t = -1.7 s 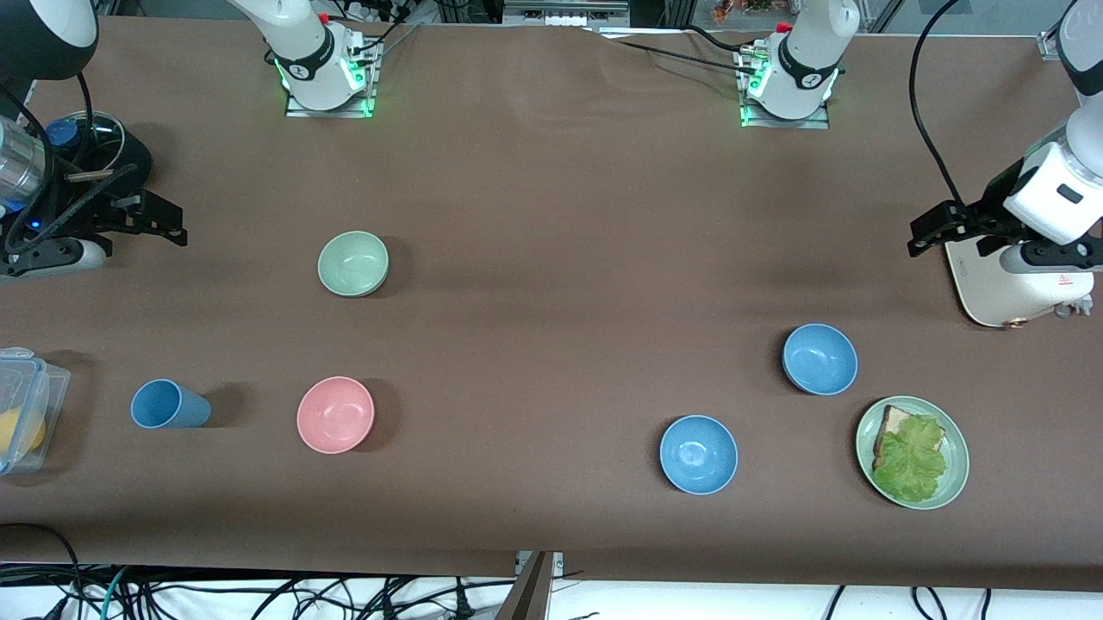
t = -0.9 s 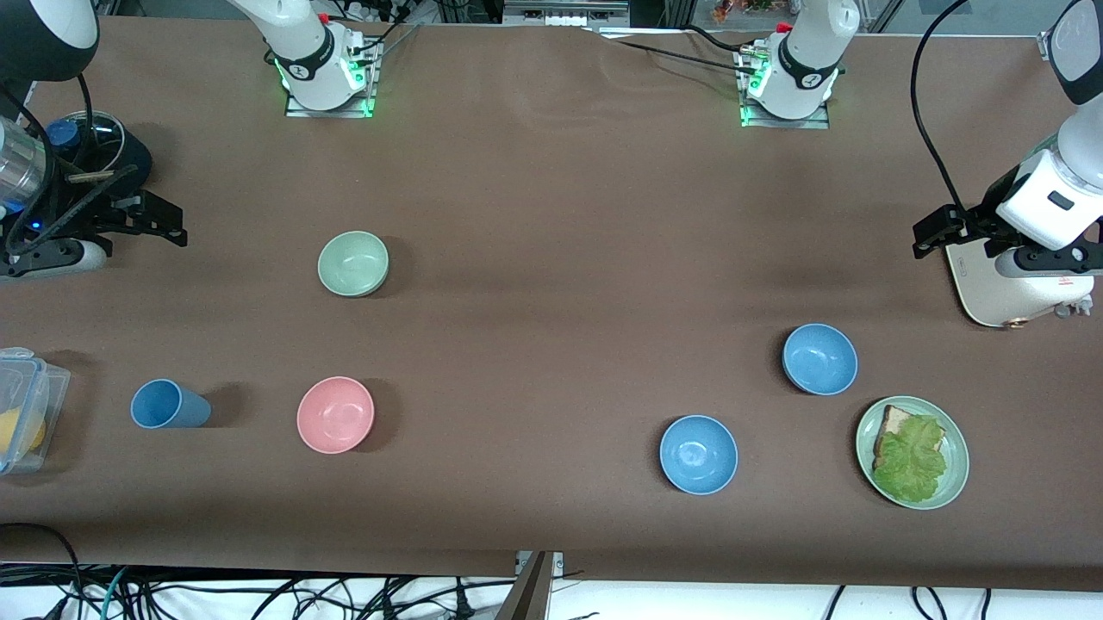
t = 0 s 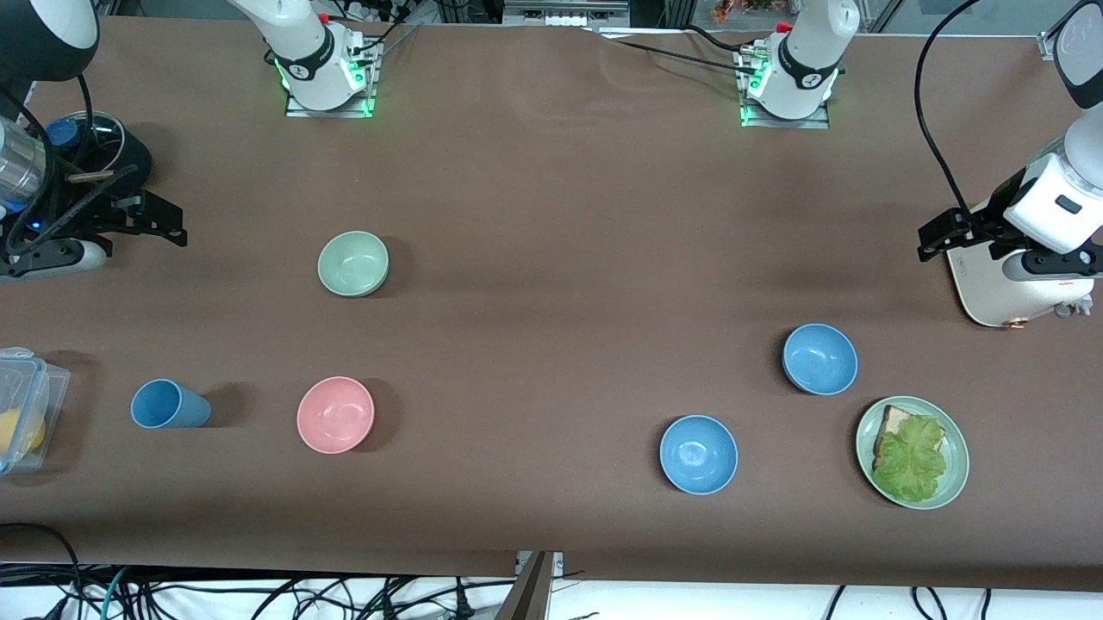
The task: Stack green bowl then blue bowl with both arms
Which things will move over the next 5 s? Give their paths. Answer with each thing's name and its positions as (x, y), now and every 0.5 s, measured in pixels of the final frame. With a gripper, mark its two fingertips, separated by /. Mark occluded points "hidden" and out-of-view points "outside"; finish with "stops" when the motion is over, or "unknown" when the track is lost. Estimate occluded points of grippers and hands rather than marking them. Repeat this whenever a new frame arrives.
green bowl: (353, 263) (353, 263) (353, 263) (353, 263) (353, 263) (353, 263) (353, 263) (353, 263) (400, 269) (448, 274) (523, 279)
robot's right gripper: (113, 250)/(181, 240) (113, 250)/(181, 240) (114, 250)/(181, 240) (131, 254)/(196, 245) (181, 269)/(237, 260) (264, 284)/(312, 274) (292, 272)/(334, 264) (305, 271)/(336, 265) (329, 269)/(333, 269) (368, 274)/(370, 274) (512, 272)/(514, 272)

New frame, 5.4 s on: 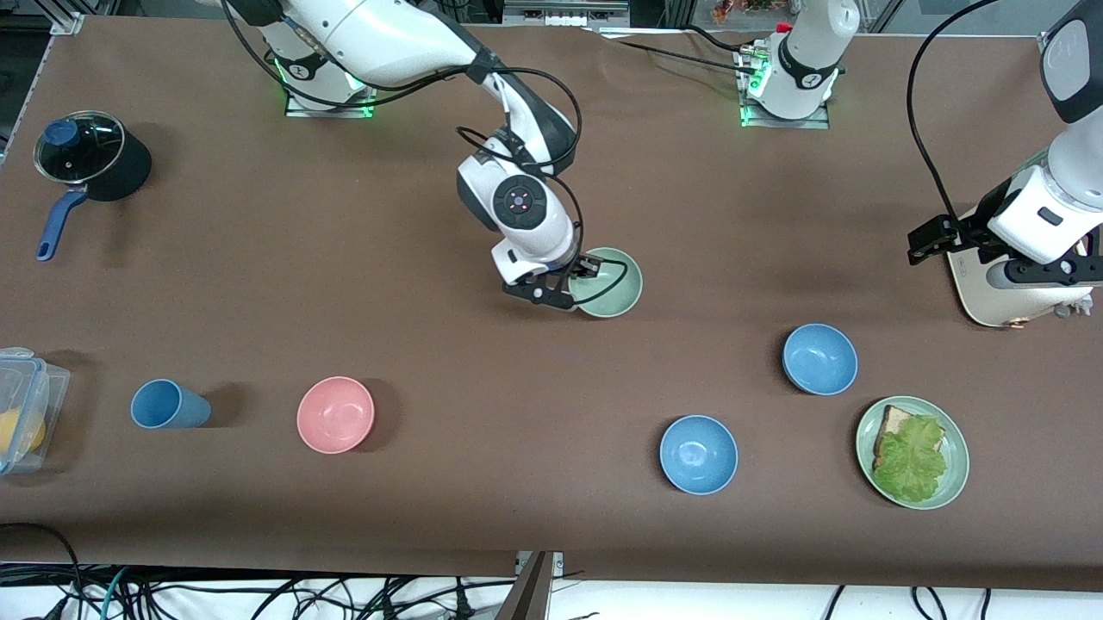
blue bowl: (820, 358) (820, 358) (820, 358) (820, 358) (820, 358) (820, 358) (819, 360) (817, 362) (819, 342) (745, 314) (657, 292)
robot's left gripper: (912, 258)/(976, 257) (911, 259)/(975, 257) (907, 267)/(969, 264) (947, 292)/(1004, 282) (892, 343)/(935, 331) (828, 361)/(865, 354) (831, 361)/(856, 357) (839, 357)/(841, 357) (873, 335)/(875, 335) (765, 308)/(767, 308) (671, 290)/(673, 289)
robot's right gripper: (571, 272)/(573, 273) (574, 274)/(590, 278) (502, 298)/(549, 310) (326, 315)/(382, 316) (198, 271)/(258, 271) (159, 250)/(221, 248) (130, 258)/(194, 256) (131, 260)/(194, 255) stops

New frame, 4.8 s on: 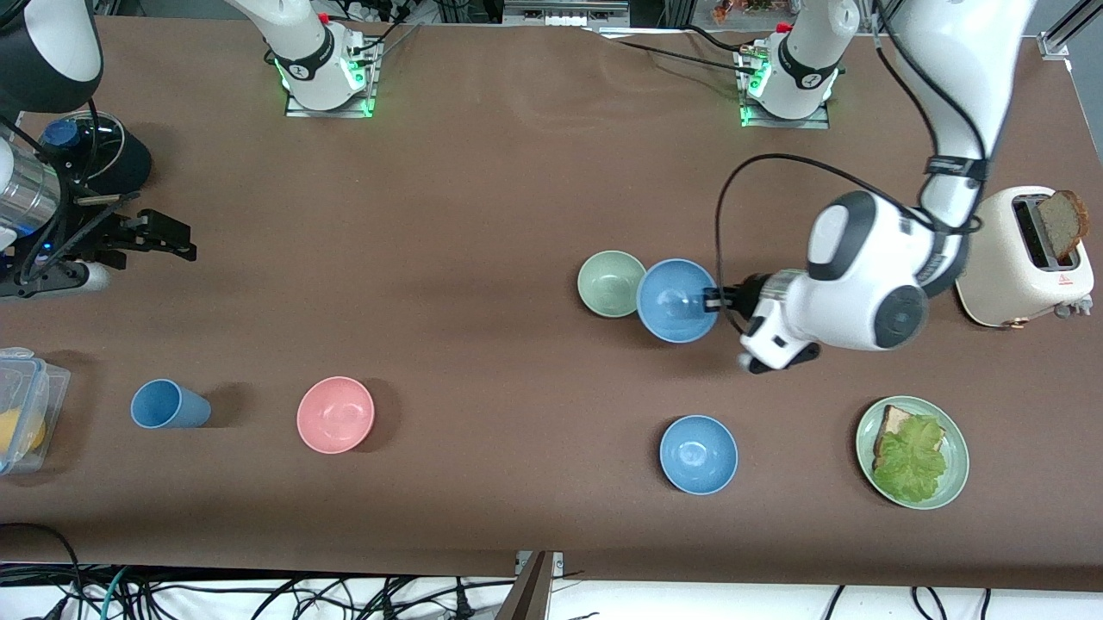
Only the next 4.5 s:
blue bowl: (677, 300) (633, 283) (621, 276) (615, 279) stops
robot's left gripper: (704, 292)/(707, 292) (661, 275)/(664, 275) (649, 269)/(652, 268) (646, 273)/(648, 273) (624, 267)/(649, 264) (667, 283)/(714, 276) (773, 295)/(828, 283) (826, 290)/(892, 283) (882, 245)/(955, 247) (917, 230)/(990, 233)

